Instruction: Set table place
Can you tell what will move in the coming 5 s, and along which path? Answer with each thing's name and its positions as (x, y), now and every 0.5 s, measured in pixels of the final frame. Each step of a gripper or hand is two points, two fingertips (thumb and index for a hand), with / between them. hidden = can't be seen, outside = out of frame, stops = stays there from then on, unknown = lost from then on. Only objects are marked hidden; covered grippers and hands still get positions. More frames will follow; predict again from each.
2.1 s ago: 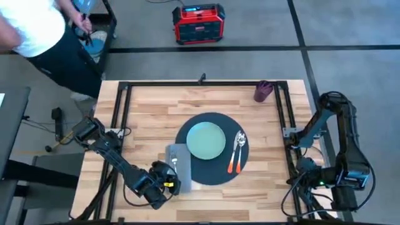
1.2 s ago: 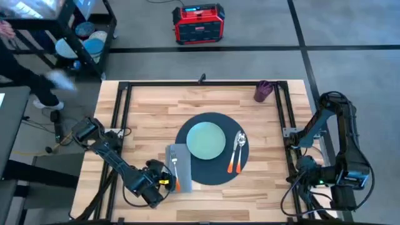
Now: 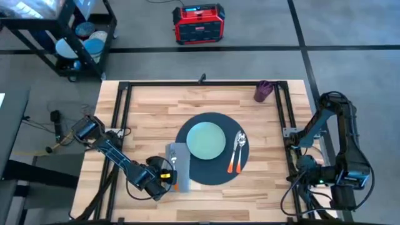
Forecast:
gray folded napkin: (177, 167) (174, 160) (174, 147) (173, 139) (172, 142) (172, 145) stops
orange-handled fork: (174, 169) (170, 161) (170, 149) (170, 142) (170, 144) stops
left gripper: (168, 178)/(169, 176) (165, 168)/(167, 166) (166, 157)/(167, 155) (166, 151)/(167, 148) (166, 155)/(167, 151) (166, 158)/(166, 153) (164, 148)/(164, 143) (162, 129)/(162, 125) (159, 110)/(159, 107) (154, 100)/(154, 98) (150, 99)/(150, 97)
right gripper: (286, 179)/(287, 181) (286, 179)/(287, 181) (286, 178)/(286, 180) (285, 177)/(286, 179) (285, 175)/(285, 177) (284, 174)/(285, 176) (281, 156)/(281, 158) (274, 126)/(275, 129) (268, 97)/(269, 100) (268, 80)/(269, 82) (267, 78)/(272, 82)

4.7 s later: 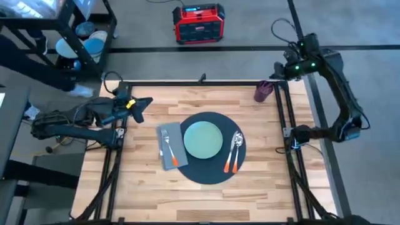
purple cup: (262, 91) (262, 91) (262, 91) (262, 91) (262, 92) (257, 98) (248, 107) (244, 111) stops
left gripper: (152, 99)/(152, 97) (148, 98)/(148, 96) (149, 103)/(149, 101) (150, 103)/(149, 102) (150, 104)/(150, 102) (151, 104)/(150, 103) (151, 104)/(150, 103) (151, 104)/(150, 103) (151, 104)/(150, 103) (150, 106)/(149, 104) (136, 111)/(135, 109)
right gripper: (269, 76)/(270, 78) (265, 79)/(274, 85) (260, 84)/(273, 91) (258, 86)/(270, 93) (256, 88)/(268, 95) (252, 94)/(263, 101) (243, 103)/(255, 109) (238, 107)/(250, 113) (234, 106)/(250, 113) (241, 91)/(255, 98) (267, 103)/(273, 107)
human hand on the left: outside (6, 41)/(7, 46) (51, 47)/(50, 53) (74, 32)/(74, 38) (100, 21)/(99, 25) outside outside outside outside outside outside
human hand on the right: outside outside outside (99, 26)/(103, 31) (113, 23)/(117, 26) outside outside outside outside outside outside

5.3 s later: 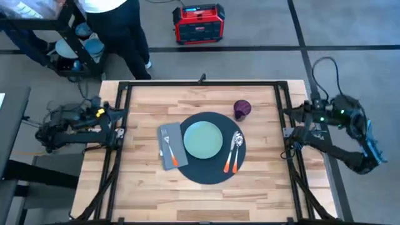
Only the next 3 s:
left gripper: (127, 113)/(127, 111) (152, 122)/(152, 121) (162, 128)/(162, 126) (165, 129)/(165, 128) (162, 129)/(162, 127) stops
right gripper: (283, 110)/(283, 112) (260, 119)/(260, 121) (253, 127)/(253, 129) (248, 131)/(249, 133) (246, 134)/(246, 136) stops

